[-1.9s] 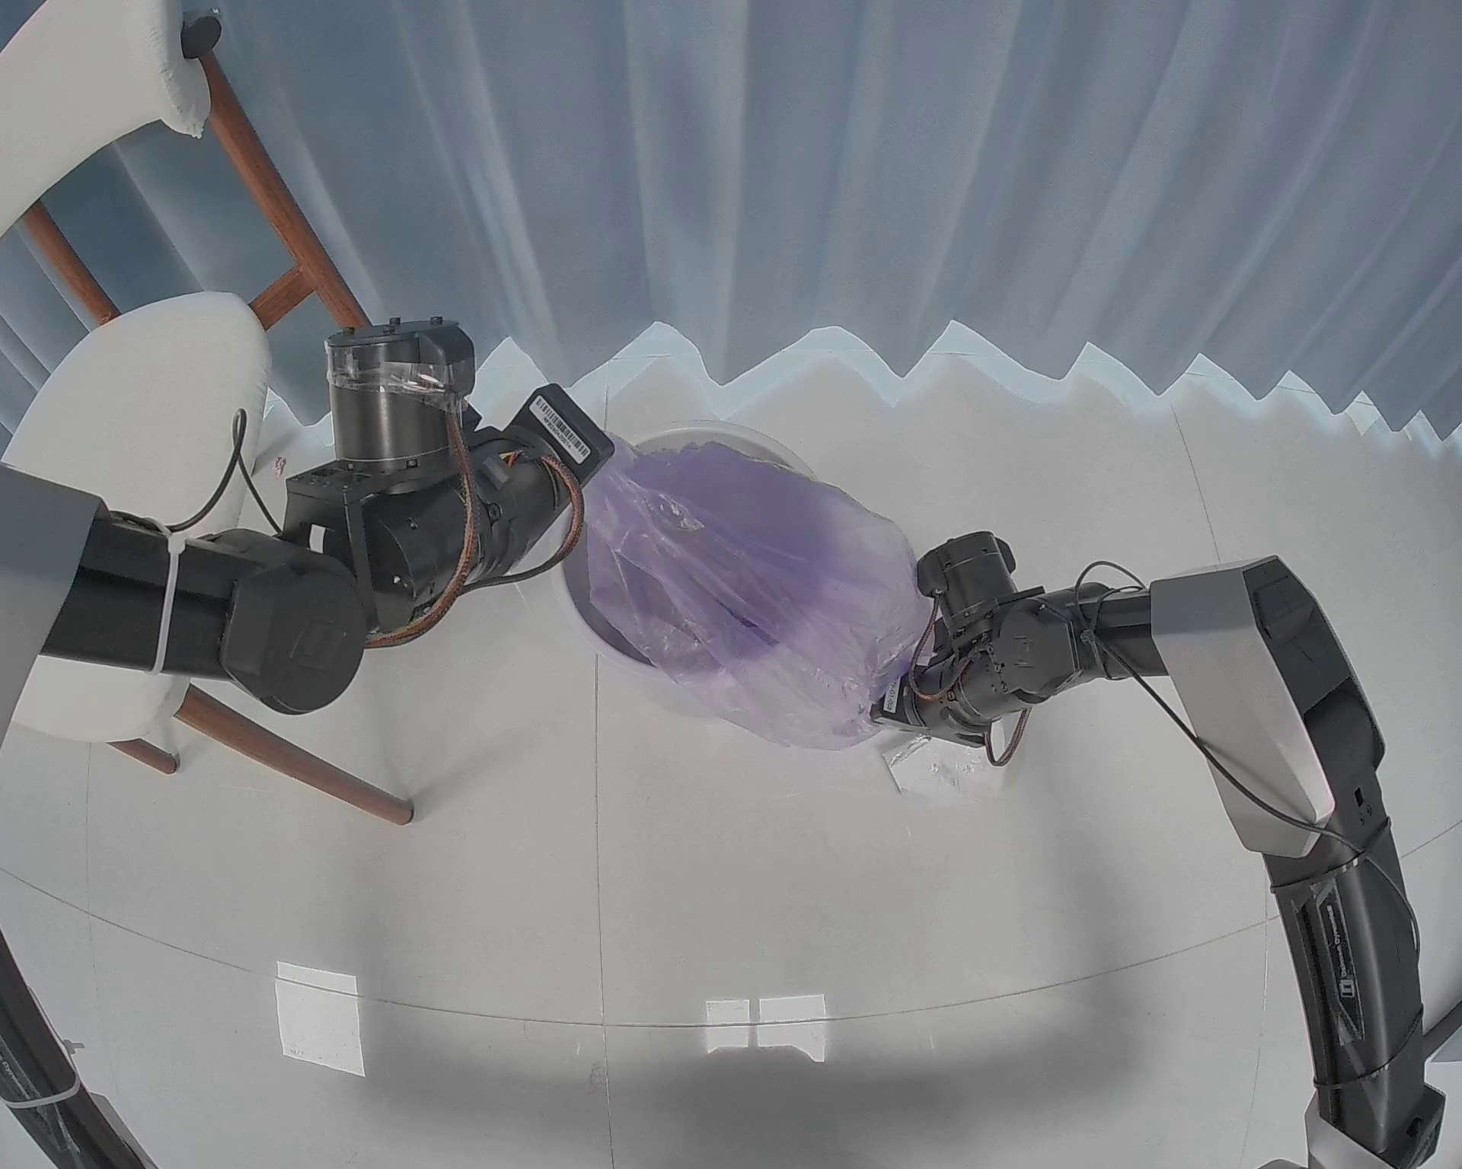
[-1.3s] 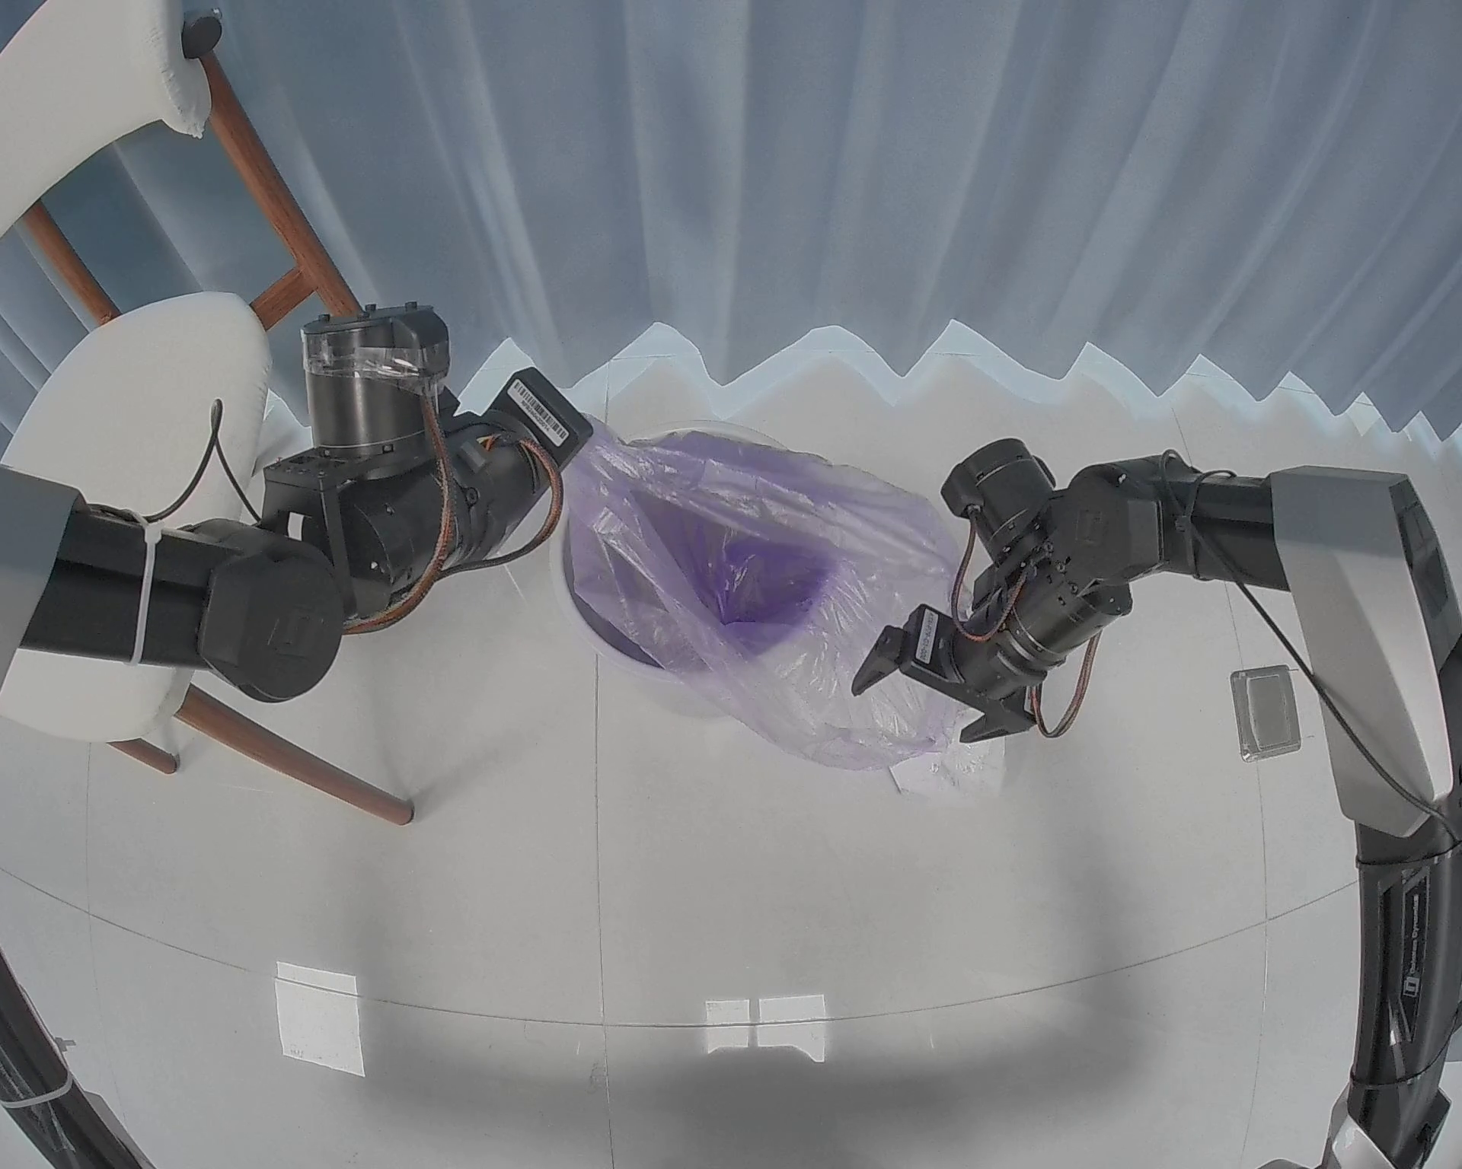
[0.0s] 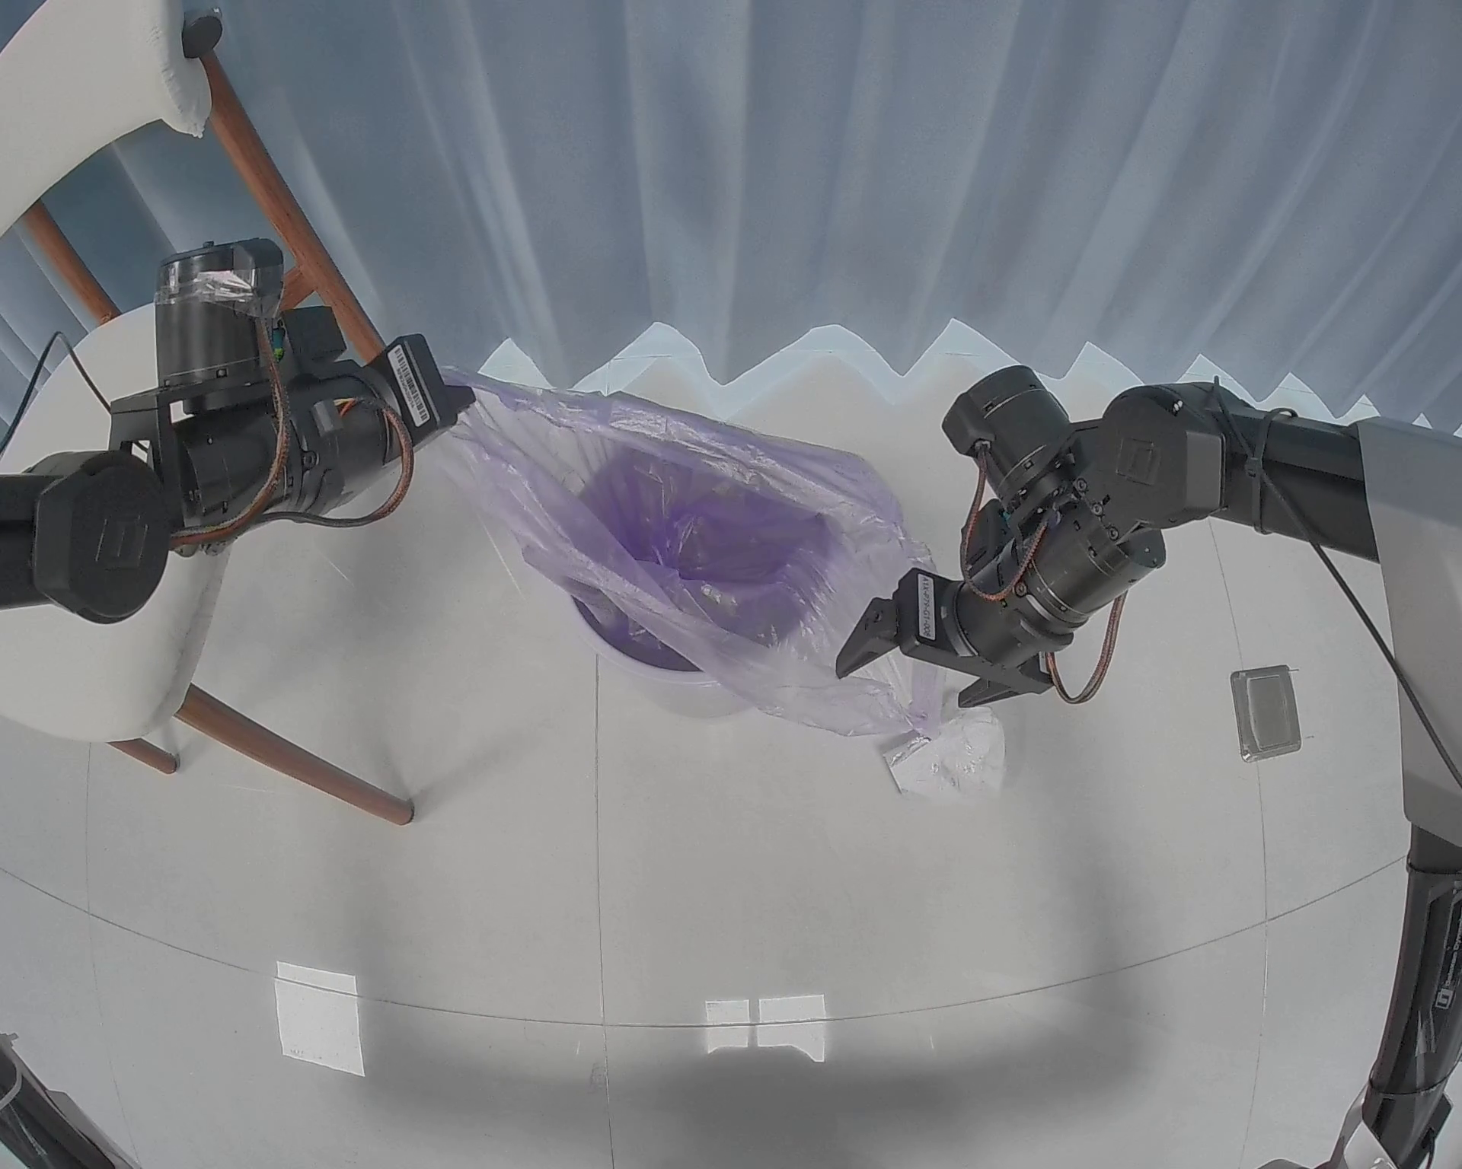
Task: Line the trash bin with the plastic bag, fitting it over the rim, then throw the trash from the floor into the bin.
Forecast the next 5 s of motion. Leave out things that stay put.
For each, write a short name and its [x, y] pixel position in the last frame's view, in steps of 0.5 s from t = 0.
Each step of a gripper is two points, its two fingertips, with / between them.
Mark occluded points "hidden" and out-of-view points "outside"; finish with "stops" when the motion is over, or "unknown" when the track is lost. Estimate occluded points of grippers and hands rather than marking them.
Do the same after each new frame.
robot's left gripper: [465, 402]/[471, 398] [440, 400]/[444, 396] [438, 396]/[442, 392] [440, 392]/[445, 388] [437, 384]/[442, 380] [441, 382]/[446, 378] [441, 377]/[446, 373] [442, 425]/[447, 420] [435, 445]/[440, 441] [428, 454]/[432, 449] [465, 475]/[469, 470]
robot's right gripper: [851, 674]/[968, 704] [858, 662]/[975, 698] [851, 629]/[966, 676] [863, 601]/[976, 651] [879, 583]/[986, 632] [882, 573]/[988, 623] [873, 581]/[983, 646] [825, 622]/[925, 631] [863, 572]/[869, 572] [934, 544]/[940, 548] [886, 546]/[891, 551]

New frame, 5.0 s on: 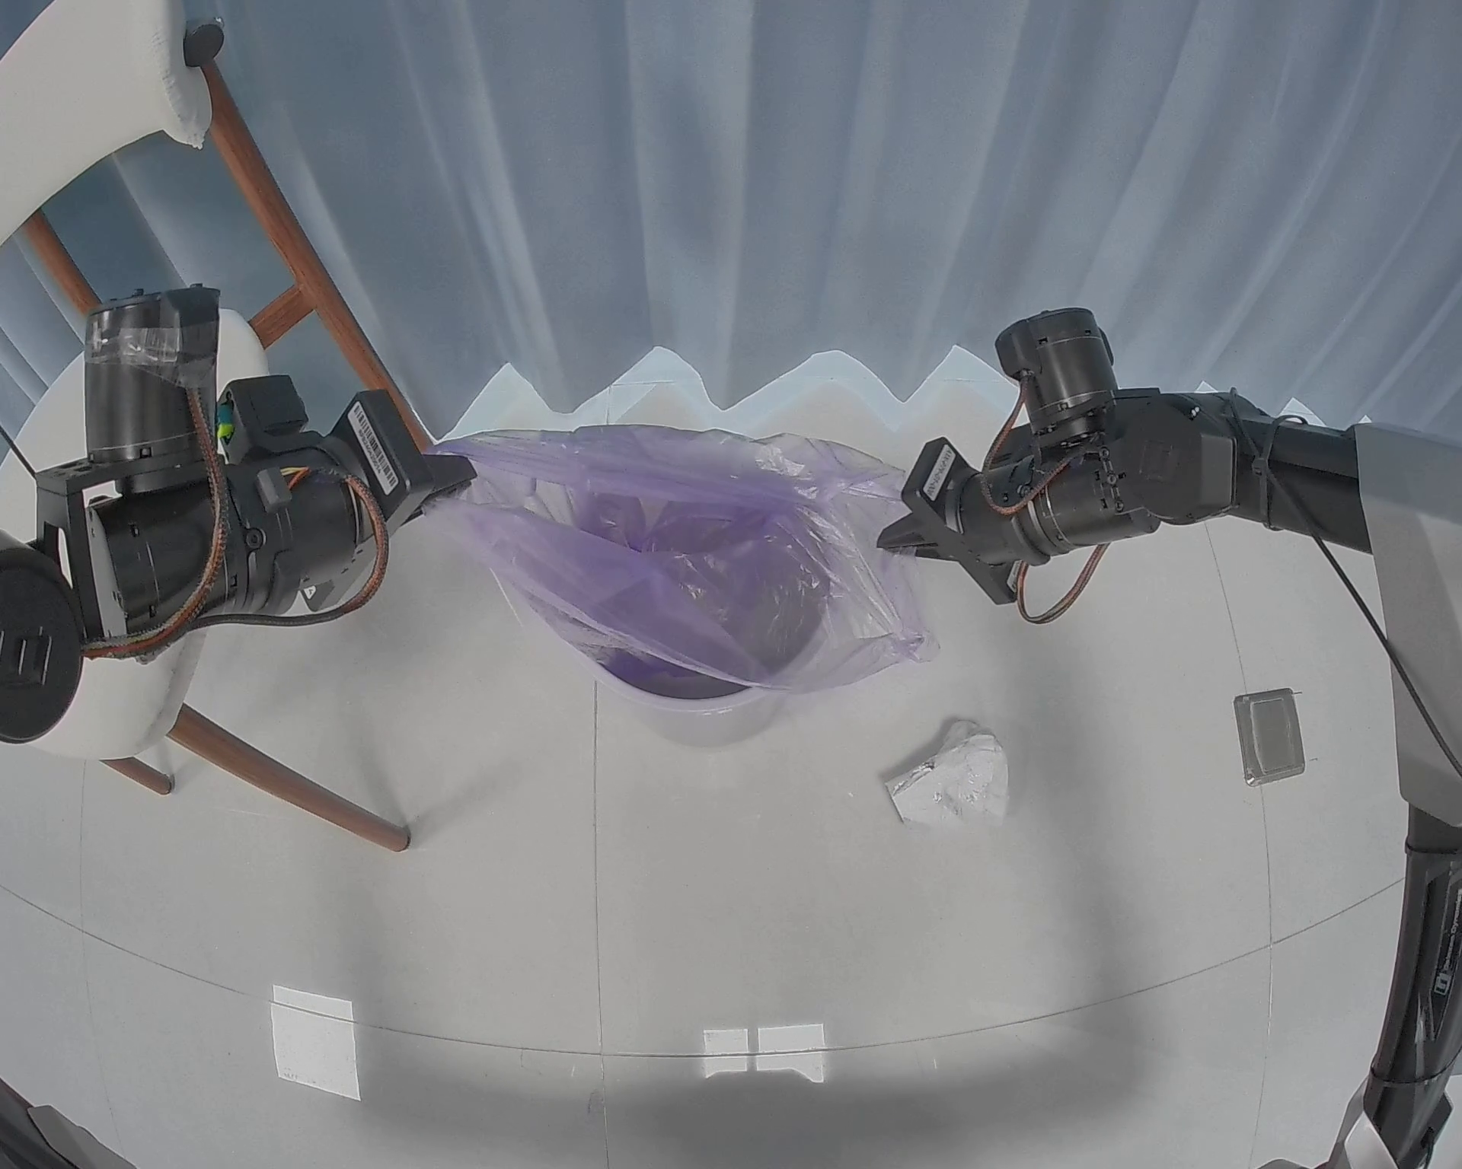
purple plastic bag: [697, 555] [699, 593] [715, 660] [684, 658] [653, 656] [634, 646] [619, 635] stops
robot's left gripper: [465, 475]/[469, 470] [455, 463]/[460, 458] [451, 458]/[455, 452] [419, 450]/[424, 444] [408, 452]/[412, 447] [407, 448]/[412, 443] [399, 406]/[404, 401] [420, 409]/[424, 404] [477, 419]/[481, 414] [469, 404]/[474, 399] [472, 399]/[477, 394]
robot's right gripper: [886, 546]/[891, 551] [885, 689]/[892, 694] [929, 725]/[968, 755] [1030, 773]/[1159, 850] [1191, 652]/[1267, 748] [1087, 554]/[1165, 649] [1018, 590]/[1090, 683] [876, 660]/[985, 691] [796, 752]/[916, 728] [721, 772]/[847, 740] [647, 790]/[775, 754]

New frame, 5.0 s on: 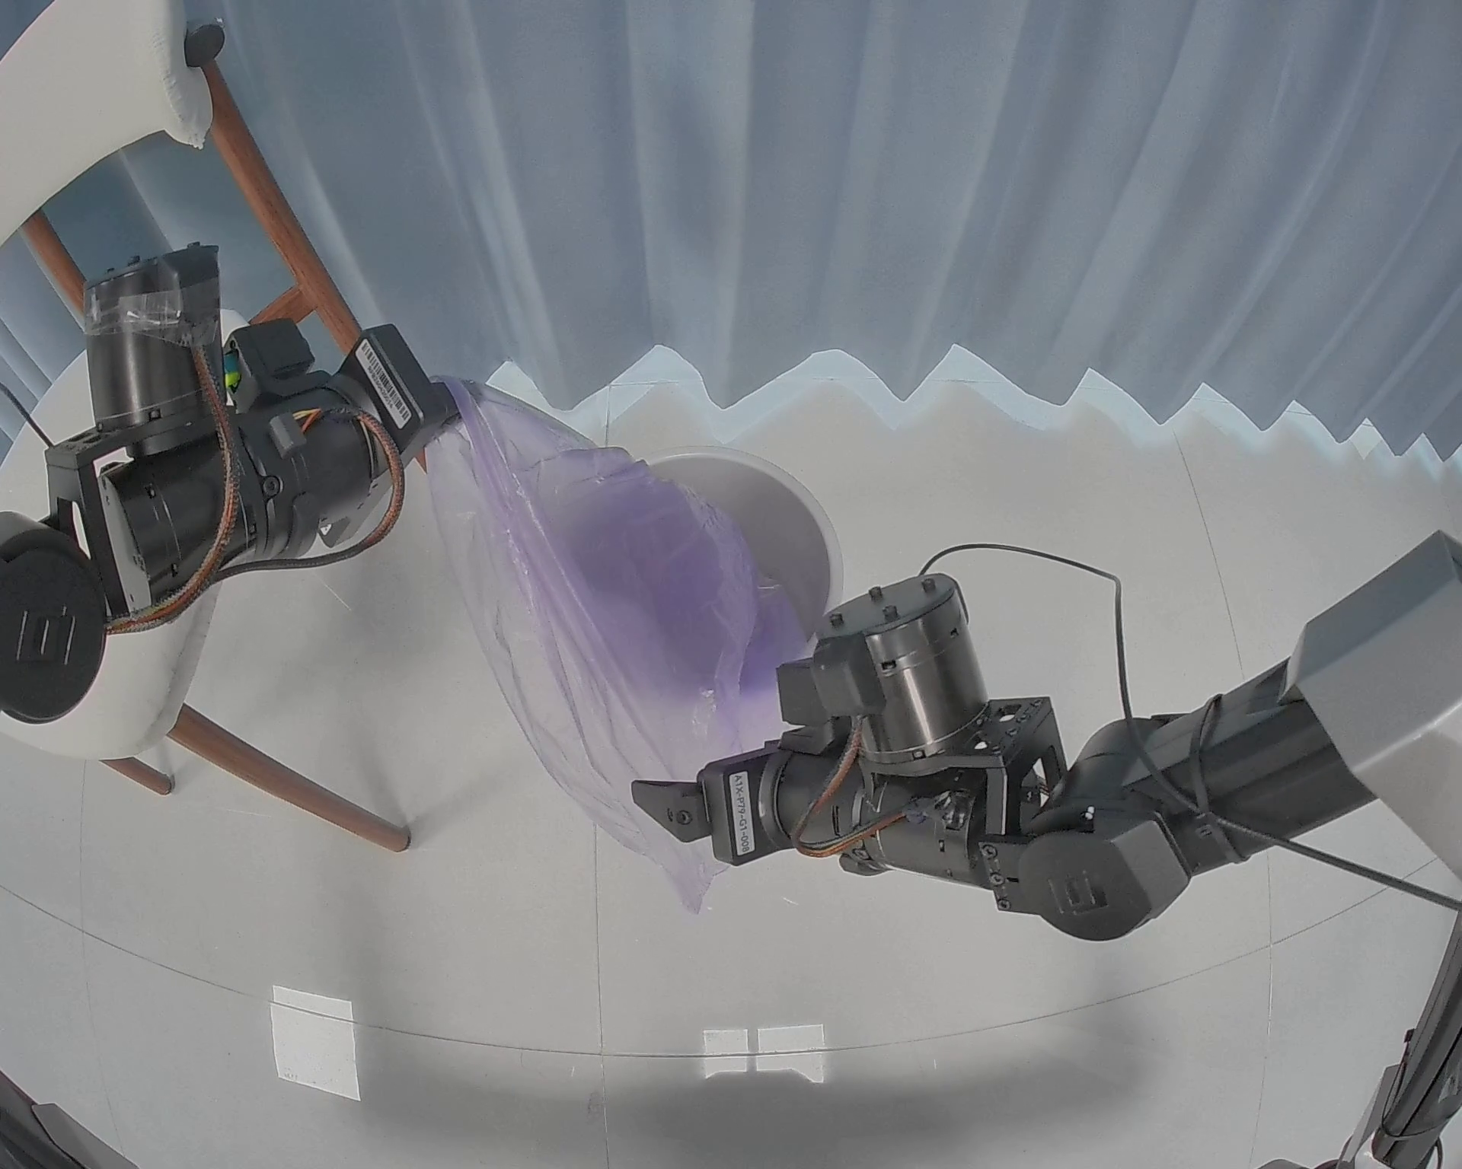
purple plastic bag: [621, 628] [631, 601] [710, 537] [701, 543] [720, 551] [731, 562] [731, 562] [729, 559] [727, 559] [724, 553] [713, 536]
robot's left gripper: [472, 399]/[477, 394] [473, 396]/[477, 391] [474, 434]/[478, 429] [492, 530]/[497, 526] [535, 544]/[540, 540] [555, 494]/[559, 488] [563, 475]/[567, 470] [569, 478]/[573, 473] [570, 476]/[574, 470] [568, 473]/[572, 467] [541, 489]/[545, 484]
robot's right gripper: [647, 790]/[775, 754] [777, 641]/[784, 641] [808, 408]/[814, 411] [781, 365]/[786, 368] [774, 314]/[863, 379] [906, 480]/[997, 496] [929, 635]/[1016, 665] [854, 679]/[939, 748] [837, 639]/[916, 716] [873, 678]/[877, 683] [911, 491]/[914, 496]

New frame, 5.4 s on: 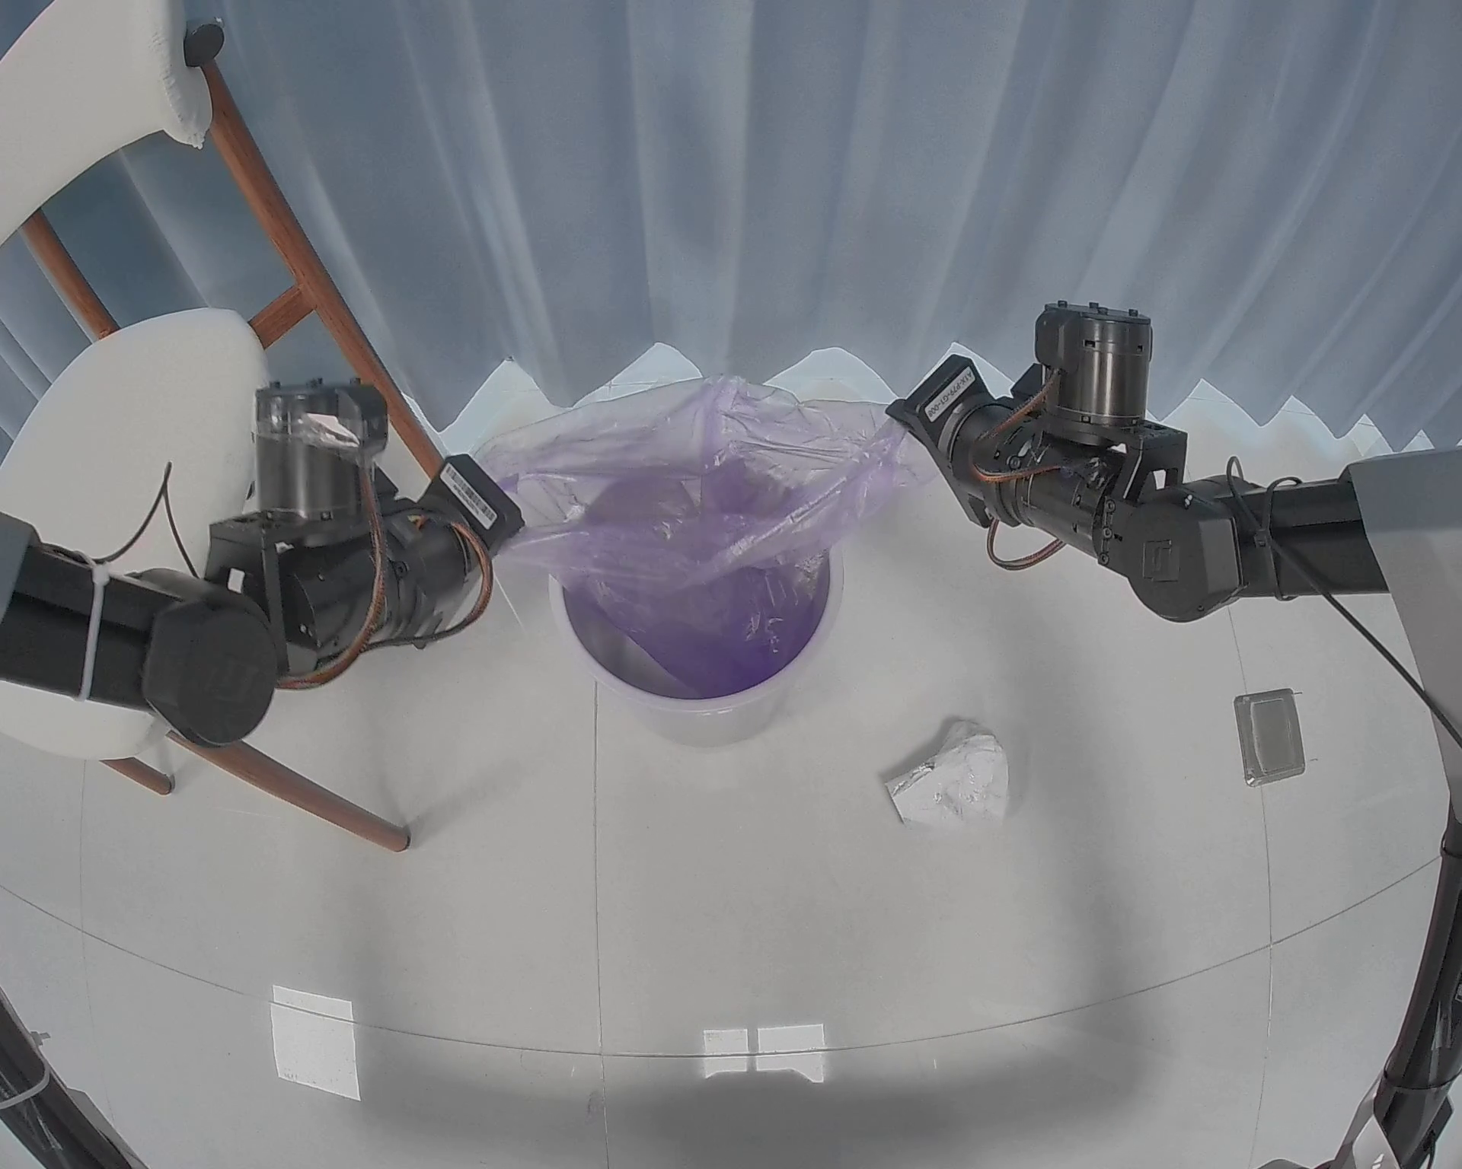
purple plastic bag: [704, 523] [702, 572] [702, 572] [694, 540] [692, 525] [693, 533] [688, 527] [694, 500] [698, 475] [702, 447] [705, 492]
robot's left gripper: [515, 528]/[519, 523] [532, 659]/[536, 655] [523, 712]/[527, 708] [532, 547]/[535, 543] [501, 473]/[503, 468] [504, 563]/[507, 559] [502, 475]/[505, 470] [508, 415]/[510, 410] [539, 373]/[541, 368] [538, 336]/[540, 331] [562, 385]/[564, 381]
robot's right gripper: [896, 416]/[899, 421] [871, 544]/[875, 548] [861, 604]/[865, 608] [845, 450]/[849, 454] [842, 379]/[846, 383] [845, 468]/[849, 471] [850, 404]/[854, 407] [853, 333]/[857, 337] [842, 285]/[846, 289] [845, 232]/[849, 236] [859, 344]/[937, 418]

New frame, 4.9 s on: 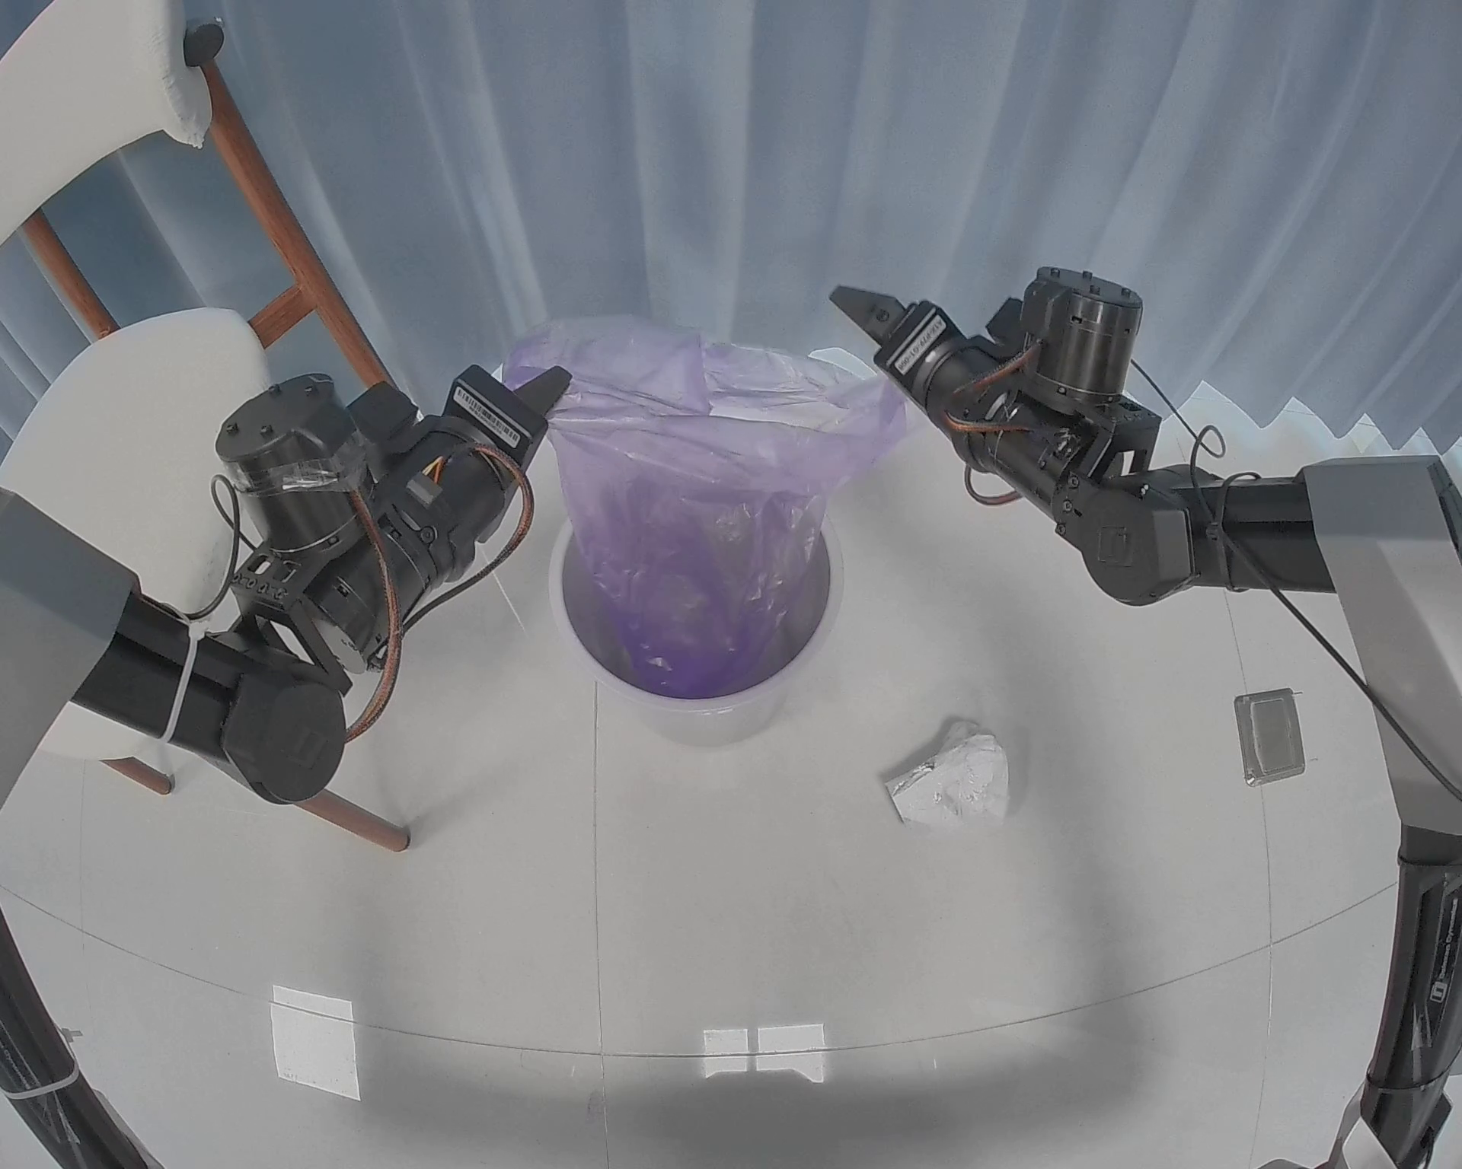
purple plastic bag: [704, 491] [708, 498] [707, 506] [706, 515] [705, 518] [704, 518] [715, 516] [749, 523] [752, 532] [754, 541] [745, 527]
robot's left gripper: [560, 381]/[563, 376] [567, 398]/[570, 394] [586, 432]/[589, 428] [603, 444]/[606, 440] [624, 458]/[627, 454] [598, 480]/[637, 421] [488, 542]/[546, 437] [460, 468]/[506, 354] [625, 509]/[700, 427] [656, 513]/[721, 459] [640, 480]/[643, 477]
robot's right gripper: [842, 306]/[915, 379] [912, 444]/[993, 527] [777, 511]/[846, 641] [718, 467]/[769, 613] [685, 539]/[716, 623] [702, 580]/[704, 588] [726, 584]/[732, 590] [750, 670]/[758, 672] [726, 710]/[734, 712] [707, 733]/[715, 735] [733, 708]/[740, 710]

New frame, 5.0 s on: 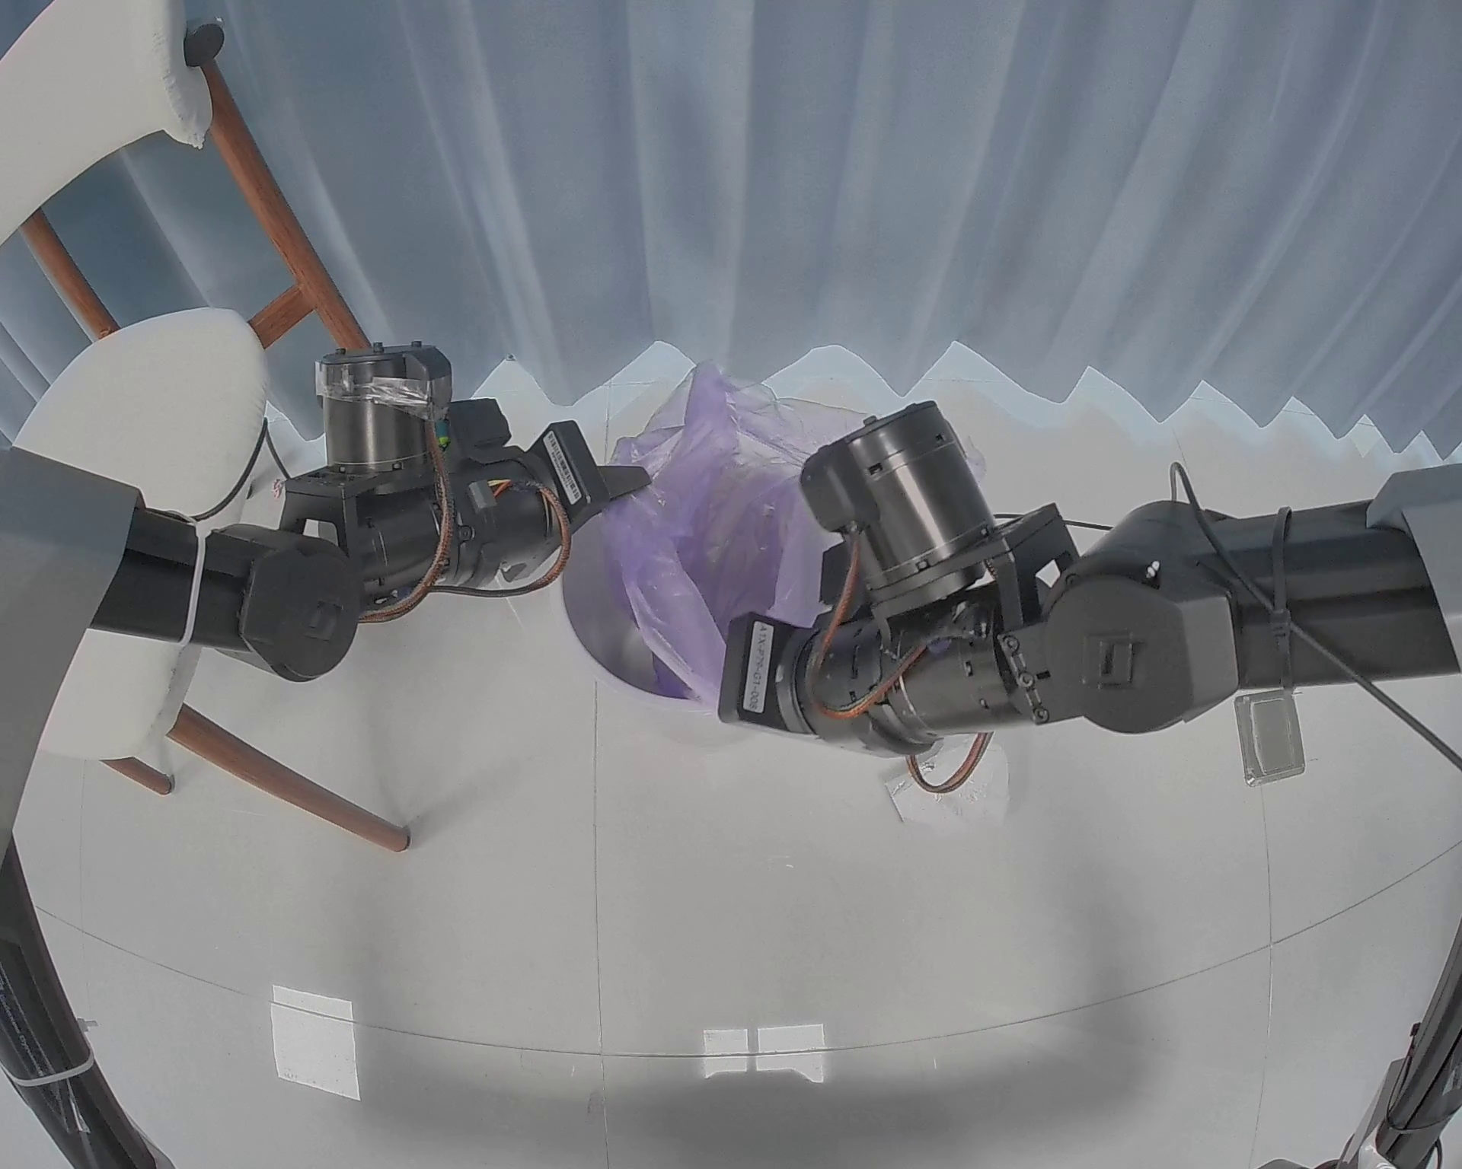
purple plastic bag: [745, 527] [697, 493] [698, 496] [700, 500] [703, 502] [709, 500] [710, 500] [713, 504] [720, 514] [708, 527] [694, 530]
robot's left gripper: [640, 480]/[643, 477] [564, 448]/[567, 442] [557, 546]/[559, 540] [588, 567]/[591, 561] [598, 537]/[600, 531] [612, 538]/[614, 532] [622, 544]/[625, 538] [581, 590]/[624, 478] [516, 559]/[564, 453] [585, 581]/[646, 496] [611, 557]/[619, 546]
robot's right gripper: [733, 708]/[740, 710] [787, 453]/[793, 457] [755, 337]/[761, 340] [789, 405]/[801, 412] [788, 450]/[884, 533] [692, 502]/[799, 602] [726, 538]/[752, 562] [742, 575]/[749, 580] [750, 582]/[757, 586] [707, 647]/[714, 650] [688, 666]/[696, 669]

